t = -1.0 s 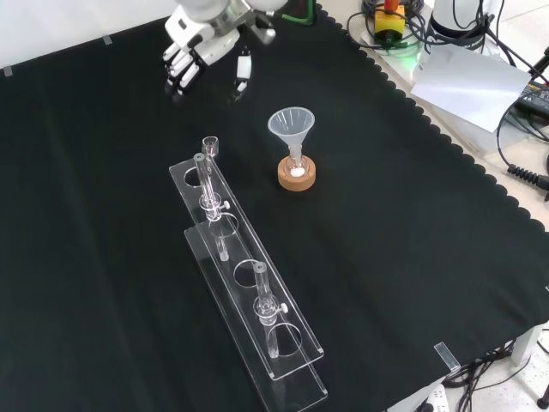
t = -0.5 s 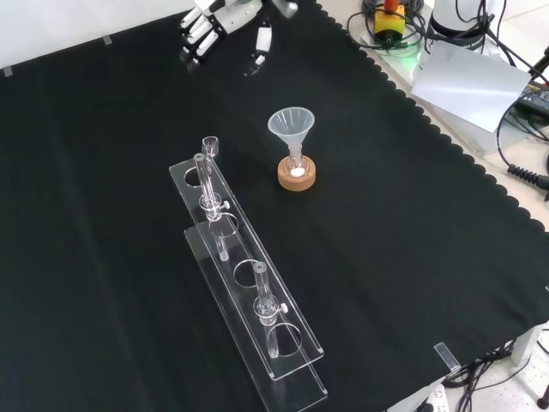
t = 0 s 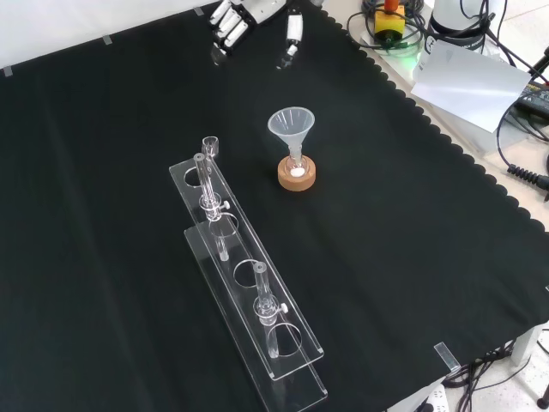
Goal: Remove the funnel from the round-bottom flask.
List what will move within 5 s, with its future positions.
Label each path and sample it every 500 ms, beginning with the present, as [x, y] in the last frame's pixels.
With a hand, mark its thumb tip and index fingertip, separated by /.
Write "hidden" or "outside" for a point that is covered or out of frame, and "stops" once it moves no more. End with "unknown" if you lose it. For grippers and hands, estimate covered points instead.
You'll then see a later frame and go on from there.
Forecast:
translucent plastic funnel: [292, 130] [292, 130] [292, 130] [292, 130] [292, 130] [292, 130] [292, 130] [292, 128] [292, 124] [293, 110] [294, 94]
white five-fingered robot hand: [279, 68]/[219, 64] [302, 76]/[235, 78] [314, 90]/[245, 98] [326, 104]/[255, 118] [328, 111]/[257, 128] [325, 116]/[255, 135] [323, 123]/[254, 143] [320, 125]/[257, 142] [316, 123]/[263, 137] [316, 112]/[266, 123] [317, 98]/[267, 106]

